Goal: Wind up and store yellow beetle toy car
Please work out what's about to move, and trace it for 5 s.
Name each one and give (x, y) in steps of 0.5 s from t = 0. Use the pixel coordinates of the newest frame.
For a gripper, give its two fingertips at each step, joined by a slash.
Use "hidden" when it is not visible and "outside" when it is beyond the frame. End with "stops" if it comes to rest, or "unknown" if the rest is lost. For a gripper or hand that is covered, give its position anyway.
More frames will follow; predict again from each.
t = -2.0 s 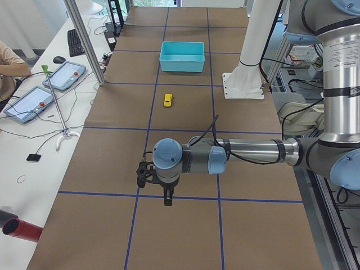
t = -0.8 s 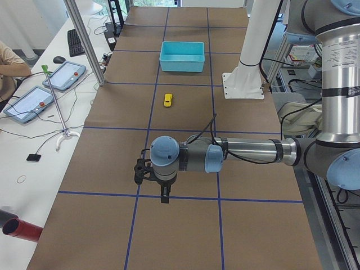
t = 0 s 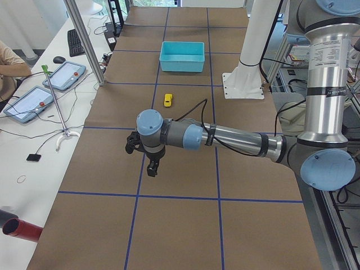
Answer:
robot's left gripper: (155, 173)/(161, 155) (148, 143)/(159, 130) (150, 117)/(163, 112) (159, 102)/(173, 102) (161, 95)/(174, 96) (161, 93)/(174, 93) (163, 94)/(175, 94) (164, 94)/(176, 94) (163, 95)/(175, 96) (164, 97)/(173, 98) (163, 95)/(170, 96)

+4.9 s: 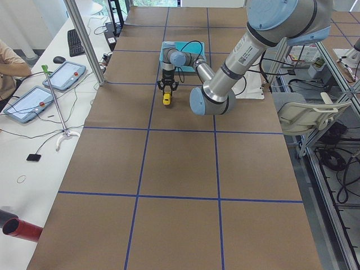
yellow beetle toy car: (166, 98) (159, 98) (157, 103) (158, 111) (159, 120) (159, 124) stops
robot's left gripper: (164, 96)/(171, 96) (157, 93)/(164, 94) (152, 100)/(160, 101) (156, 108)/(164, 108) (156, 116)/(163, 117) (156, 120)/(164, 122) (156, 120)/(164, 121) (158, 120)/(166, 121) stops

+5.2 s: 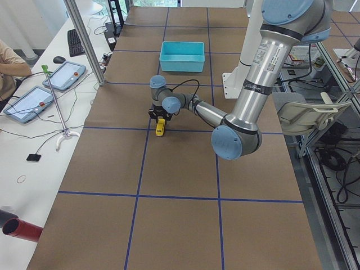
yellow beetle toy car: (160, 127) (161, 130) (161, 133) (161, 136) (161, 138) (161, 140) (161, 142) (162, 145) (162, 146) (162, 148) (165, 137)
robot's left gripper: (158, 123)/(165, 124) (159, 127)/(166, 128) (159, 130)/(166, 131) (158, 132)/(166, 133) (158, 133)/(166, 135) (158, 135)/(166, 137) (159, 137)/(167, 139) (160, 140)/(167, 141) (159, 141)/(167, 143) stops

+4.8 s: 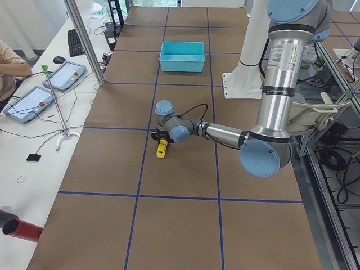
yellow beetle toy car: (162, 148) (170, 121) (178, 93) (182, 78) stops
robot's left gripper: (160, 143)/(168, 145) (156, 143)/(170, 145) (154, 143)/(169, 146) (147, 153)/(163, 152) (140, 169)/(154, 159) (142, 180)/(151, 165) (147, 197)/(152, 177) (158, 198)/(157, 176) (157, 207)/(156, 185) stops
robot's right gripper: (180, 6)/(182, 1) (180, 6)/(182, 1) (180, 6)/(182, 1) (180, 6)/(182, 1) (180, 6)/(182, 1) (180, 6)/(181, 1) (179, 4)/outside (174, 1)/outside (171, 11)/(168, 6) (175, 32)/(167, 27) (186, 55)/(174, 52)

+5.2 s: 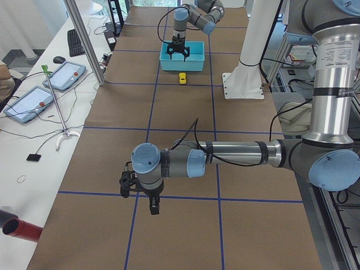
yellow beetle toy car: (182, 78) (182, 78) (182, 78) (182, 78) (182, 77) (181, 75) (181, 66) (183, 47) (182, 48) (182, 55) (183, 57)
robot's right gripper: (185, 63)/(173, 61) (189, 74)/(177, 73) (192, 76)/(180, 75) (191, 77)/(179, 77) (190, 79)/(179, 78) (188, 80)/(182, 79) (183, 68)/(177, 68) (186, 44)/(180, 43) (185, 50)/(179, 50) (186, 57)/(181, 57) (188, 59)/(183, 59)

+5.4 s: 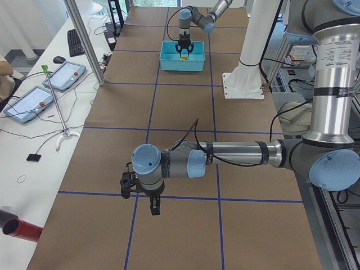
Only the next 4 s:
robot's right gripper: (188, 59)/(182, 59) (186, 51)/(175, 50) (169, 25)/(162, 21) (173, 9)/(173, 6) (176, 7)/(178, 3) (173, 4)/(175, 0) (175, 5)/(175, 1) (177, 7)/(177, 2) (177, 8)/(177, 3)

